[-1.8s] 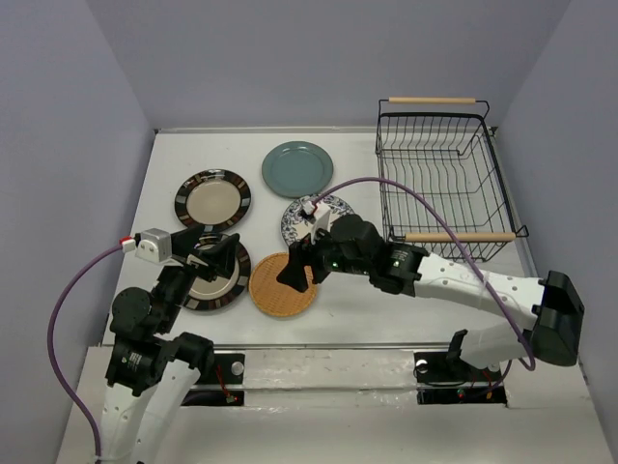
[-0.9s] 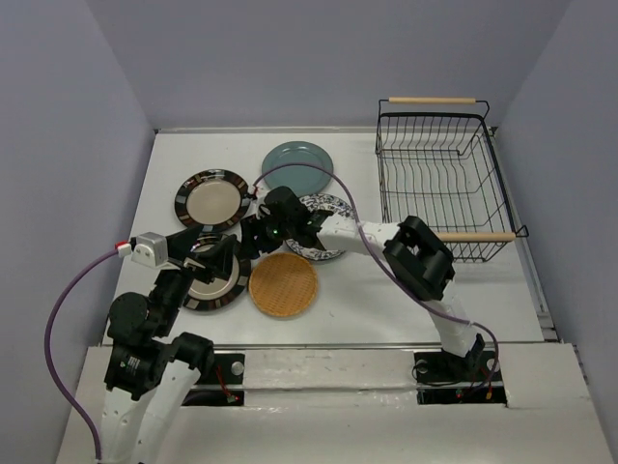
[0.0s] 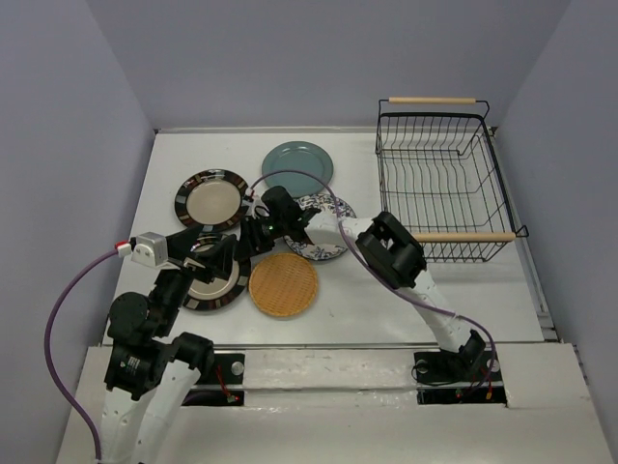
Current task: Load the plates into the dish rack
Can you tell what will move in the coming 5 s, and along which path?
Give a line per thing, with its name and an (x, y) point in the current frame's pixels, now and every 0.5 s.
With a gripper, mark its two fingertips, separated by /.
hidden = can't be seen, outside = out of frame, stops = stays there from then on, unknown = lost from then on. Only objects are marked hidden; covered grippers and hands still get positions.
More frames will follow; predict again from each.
cream plate with dark striped rim: (212, 273) (209, 276) (211, 238) (273, 173) (419, 111) (482, 119) (482, 131) (479, 139) (476, 146) (471, 153) (468, 153)
robot's left gripper: (200, 224)/(233, 232) (199, 224)/(233, 232) (198, 224)/(231, 232) (196, 226)/(229, 233) (201, 229)/(233, 239) (205, 236)/(235, 251) (205, 237)/(235, 252) (205, 237)/(235, 251) (205, 237)/(235, 252) (200, 236)/(230, 247) (206, 232)/(236, 234)
robot's right gripper: (235, 260)/(242, 259) (236, 264)/(236, 264) (232, 250)/(232, 250) (277, 173)/(277, 173) (465, 112)/(465, 113) (514, 118)/(515, 118) (501, 129)/(501, 129) (505, 129)/(506, 129) (498, 144)/(498, 144) (490, 142)/(501, 143) (482, 124)/(508, 130)

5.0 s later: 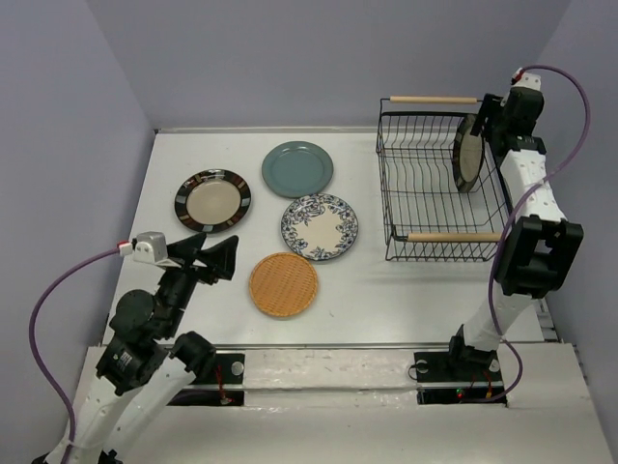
cream plate with dark striped rim: (212, 201) (212, 201) (212, 201) (212, 201) (217, 186) (236, 180) (272, 192) (298, 206) (311, 200) (377, 156) (439, 137)
robot's left gripper: (206, 232)/(236, 234) (234, 225)/(265, 220) (207, 226)/(221, 205) (195, 240)/(201, 218) (200, 205)/(200, 205) (191, 205)/(191, 205) (243, 209)/(243, 209) (260, 216)/(260, 216) (263, 213)/(272, 206) (238, 206)/(263, 209) (245, 224)/(272, 230)
robot's right gripper: (482, 124)/(508, 130) (430, 110)/(455, 117) (387, 181)/(407, 179) (366, 205)/(384, 200) (359, 210)/(376, 205) (335, 204)/(353, 198) (322, 201)/(340, 198) (325, 199)/(335, 197) (334, 193)/(335, 193) (413, 134)/(414, 134) (466, 115)/(467, 115)

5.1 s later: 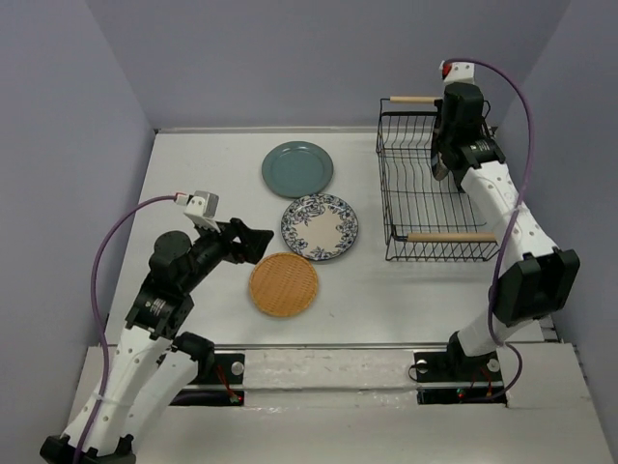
cream plate with dark striped rim: (444, 138) (453, 146) (450, 151) stops
blue floral plate: (320, 227) (320, 227) (320, 227) (320, 227) (320, 227) (320, 227) (320, 227) (323, 225) (330, 222) (320, 223) (304, 213)
robot's left gripper: (244, 224)/(272, 231) (244, 227)/(273, 234) (246, 227)/(274, 235) (246, 228)/(275, 235) (248, 230)/(275, 235) (243, 242)/(266, 239) (273, 229)/(292, 224) (282, 219)/(297, 216) (289, 220)/(296, 219) (286, 225)/(289, 223) (271, 210)/(271, 210)
robot's right gripper: (464, 116)/(465, 116) (477, 123)/(478, 123) (468, 134)/(469, 134) (468, 138)/(470, 138) (455, 132)/(481, 134) (406, 116)/(434, 118) (355, 194)/(377, 190) (358, 198)/(378, 191) (356, 201)/(376, 194) (352, 205)/(370, 198) (346, 208)/(365, 203)

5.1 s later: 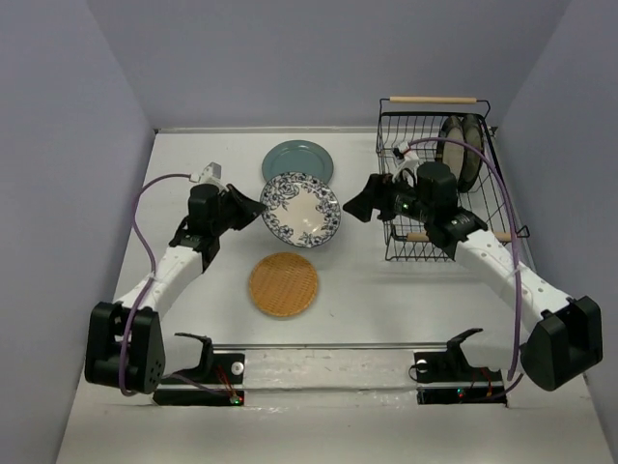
blue floral plate: (300, 210) (305, 193) (306, 192) (361, 151) (440, 117) (437, 139) (436, 149) (430, 154) stops
robot's left gripper: (263, 204)/(263, 204) (261, 190)/(261, 190) (262, 188)/(263, 188) (236, 190)/(260, 191) (235, 221)/(264, 223) (239, 223)/(268, 227) (239, 224)/(268, 228) (239, 224)/(269, 228) (240, 224)/(269, 228) (239, 230)/(268, 229) (257, 217)/(279, 206)
robot's right gripper: (343, 207)/(362, 202) (334, 202)/(354, 199) (334, 196)/(334, 196) (382, 162)/(383, 162) (460, 125)/(463, 125) (450, 139)/(453, 139) (452, 146)/(454, 146) (448, 151)/(450, 151) (438, 154)/(453, 155) (432, 140)/(459, 143) (412, 140)/(436, 144)

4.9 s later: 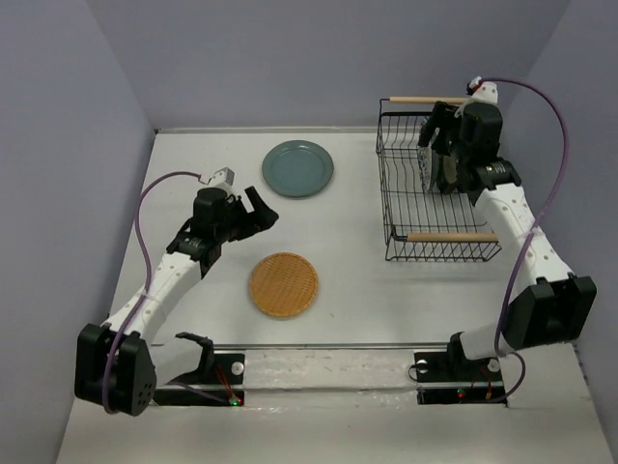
teal plate: (297, 169) (297, 169) (298, 169) (298, 170) (285, 173) (292, 160) (300, 171) (336, 166) (411, 122) (416, 134) (415, 146)
robot's left gripper: (252, 223)/(277, 214) (268, 195)/(282, 181) (270, 181)/(277, 170) (276, 171)/(276, 171) (254, 179)/(255, 179) (252, 166)/(252, 166) (259, 175)/(259, 175) (250, 189)/(268, 185) (236, 205)/(261, 205) (237, 207)/(263, 209) (239, 210)/(266, 212)
robot's right gripper: (422, 128)/(448, 133) (382, 180)/(402, 179) (374, 193)/(392, 191) (370, 195)/(387, 194) (342, 192)/(361, 190) (326, 180)/(347, 180) (329, 178)/(332, 178) (363, 163)/(364, 163) (439, 117)/(441, 118) (433, 126)/(435, 126) (424, 136)/(426, 135)

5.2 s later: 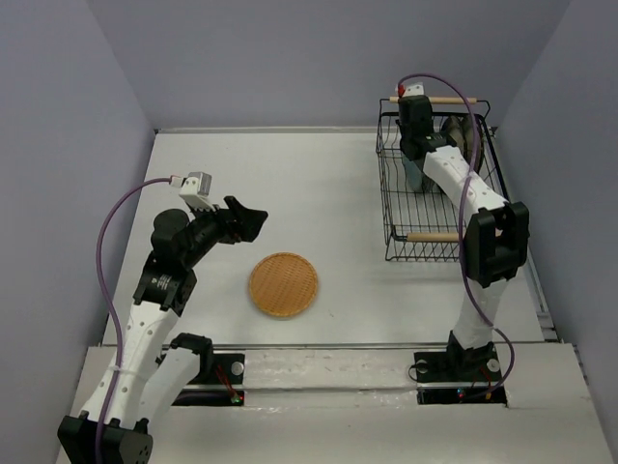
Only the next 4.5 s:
teal plate: (414, 151) (415, 153) (411, 154) (396, 155) stops
robot's left gripper: (239, 210)/(266, 212) (239, 211)/(266, 212) (240, 217)/(266, 215) (233, 243)/(261, 234) (231, 256)/(258, 245) (233, 242)/(261, 235) (238, 239)/(266, 234) stops
robot's right gripper: (424, 139)/(426, 139) (425, 145)/(428, 145) (417, 131)/(437, 132) (406, 132)/(426, 135) (410, 142)/(433, 144) (413, 149)/(426, 149) (449, 145)/(451, 146) (432, 150)/(448, 153) (435, 145)/(447, 147) (452, 151)/(453, 151)

